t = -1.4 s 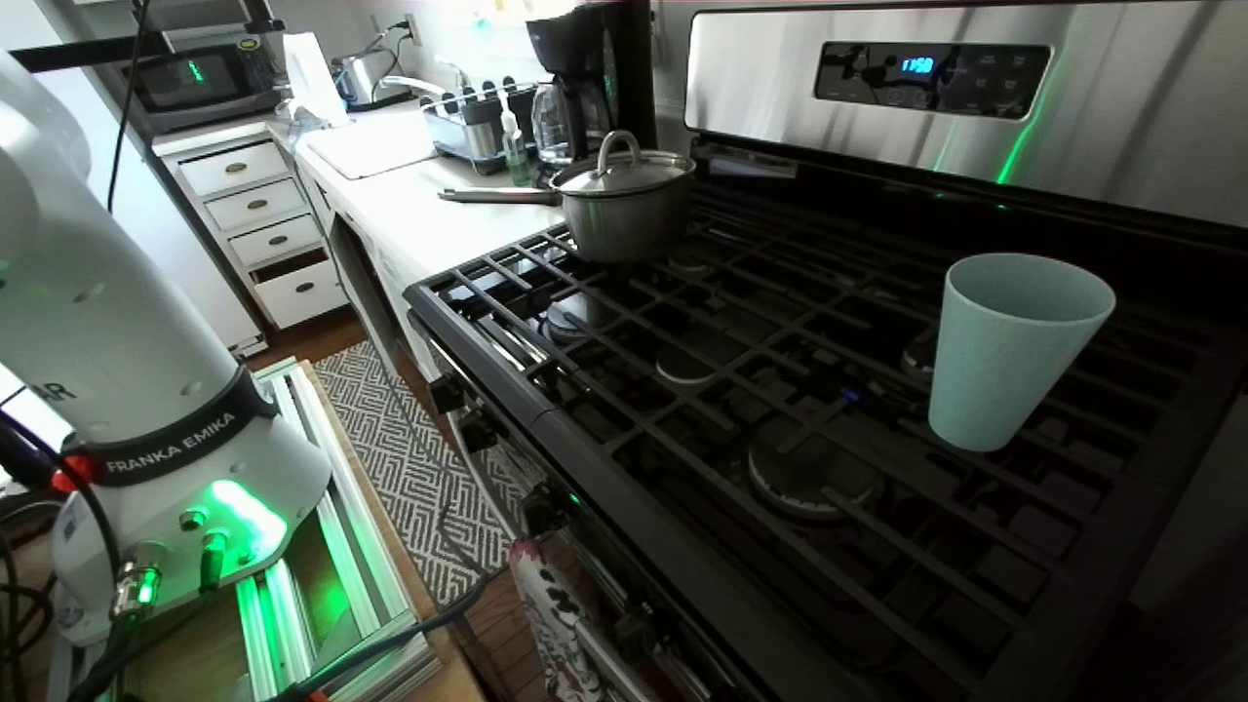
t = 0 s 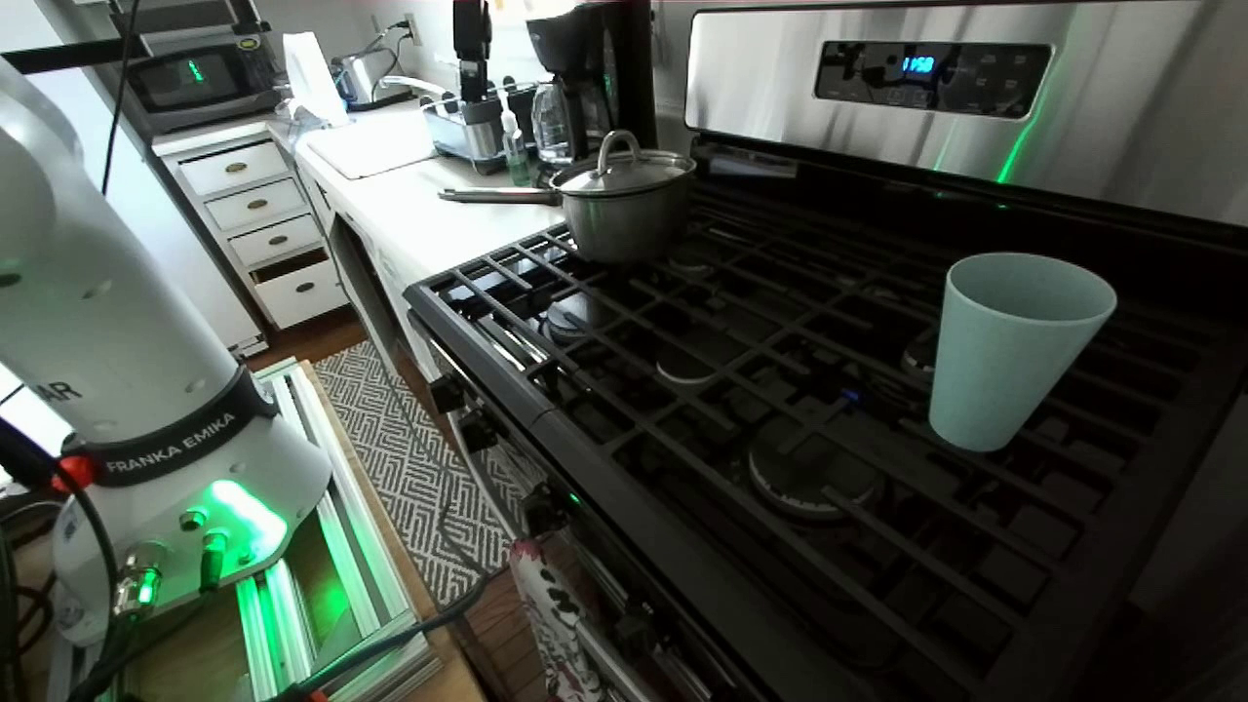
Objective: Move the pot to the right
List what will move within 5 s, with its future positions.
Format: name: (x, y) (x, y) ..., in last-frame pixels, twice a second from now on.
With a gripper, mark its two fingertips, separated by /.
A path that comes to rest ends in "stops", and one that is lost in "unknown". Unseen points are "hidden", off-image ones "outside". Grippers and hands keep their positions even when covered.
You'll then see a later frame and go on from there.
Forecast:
gripper: (475, 102)/(482, 96) (474, 99)/(483, 94) (478, 73)/(515, 71) (469, 74)/(518, 74) (520, 136)/(537, 119) (522, 157)/(537, 140) (509, 191)/(521, 175) (511, 217)/(522, 200) (503, 230)/(511, 216) (511, 237)/(514, 233) (529, 219)/(530, 219)

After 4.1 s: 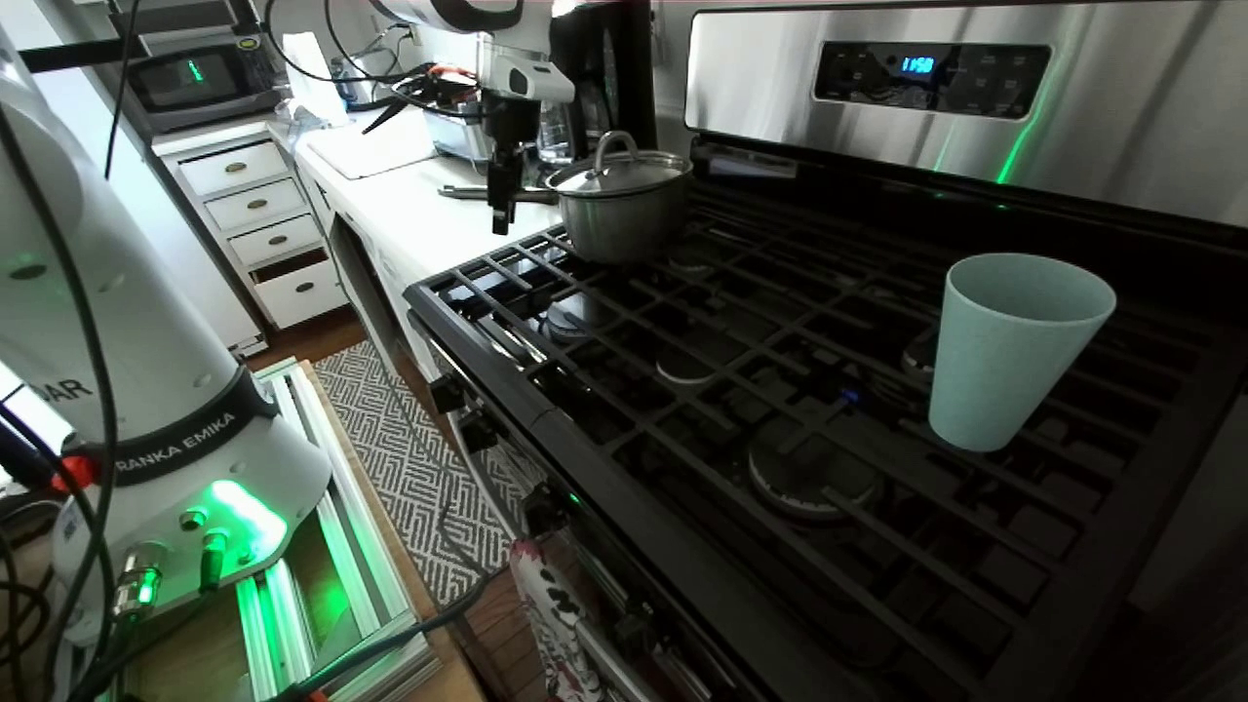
metal saucepan: (612, 209) (611, 209) (617, 205) (624, 201) (617, 188) (614, 177) (630, 177) (664, 189) (705, 204) (719, 190) (727, 170)
metal pot lid: (618, 172) (616, 172) (625, 170) (634, 168) (606, 221) (589, 259) (598, 262) (613, 274) (631, 292) (642, 306) (653, 324)
gripper: (502, 234)/(509, 223) (517, 234)/(518, 233) (533, 214)/(534, 214) (546, 205)/(547, 205) (538, 205)/(541, 205) (535, 191)/(537, 191) (547, 187)/(550, 188) (579, 197)/(581, 198) (617, 204)/(620, 205) (636, 196)/(638, 197) (638, 176)/(640, 176)

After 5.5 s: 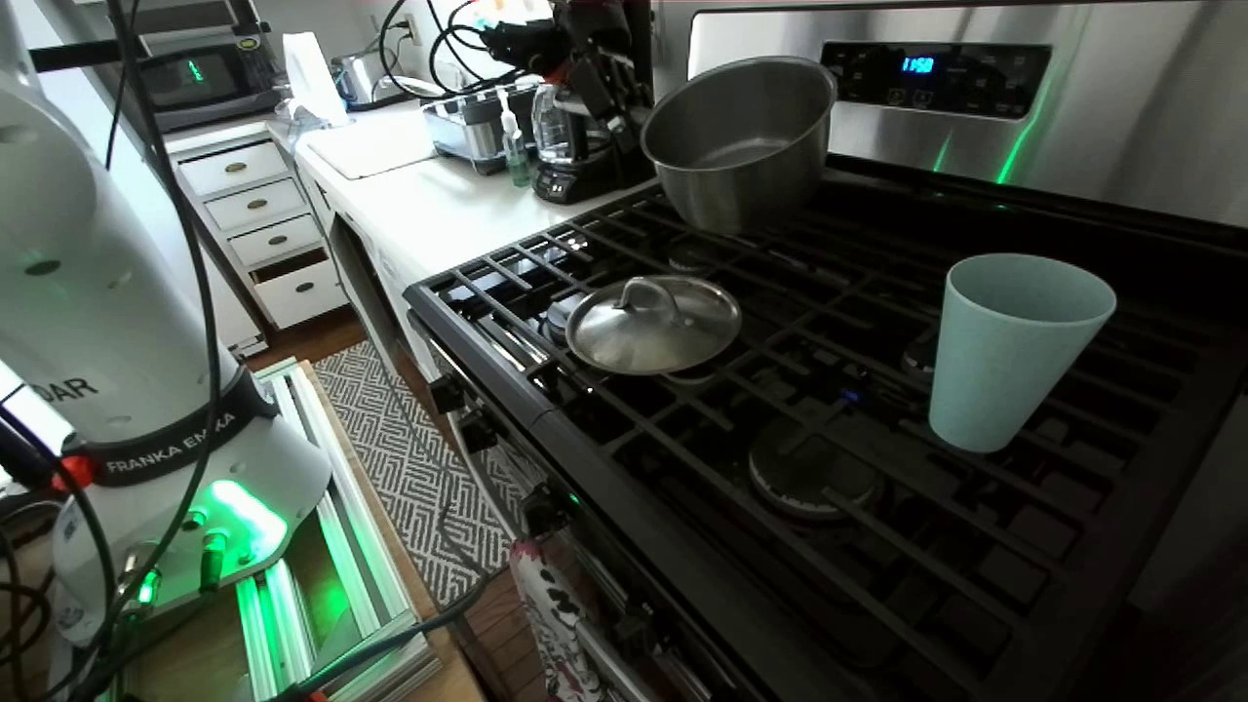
metal saucepan: (735, 144) (765, 164) (792, 189) (878, 174) (940, 185) (957, 199) (968, 212) (971, 226) (976, 242) (980, 264) (969, 283)
light teal cup: (1010, 343) (1010, 343) (1010, 343) (1010, 343) (1010, 343) (1010, 343) (1010, 343) (1010, 343) (1010, 343) (1021, 346) (1045, 353)
gripper: (636, 150)/(640, 151) (660, 155)/(664, 156) (673, 178)/(676, 180) (740, 158)/(743, 161) (792, 165)/(794, 168) (818, 192)/(818, 195) (826, 203)/(828, 205) (807, 223)/(810, 226) (816, 237)/(819, 238) (821, 247)/(826, 249) (796, 237)/(821, 250)

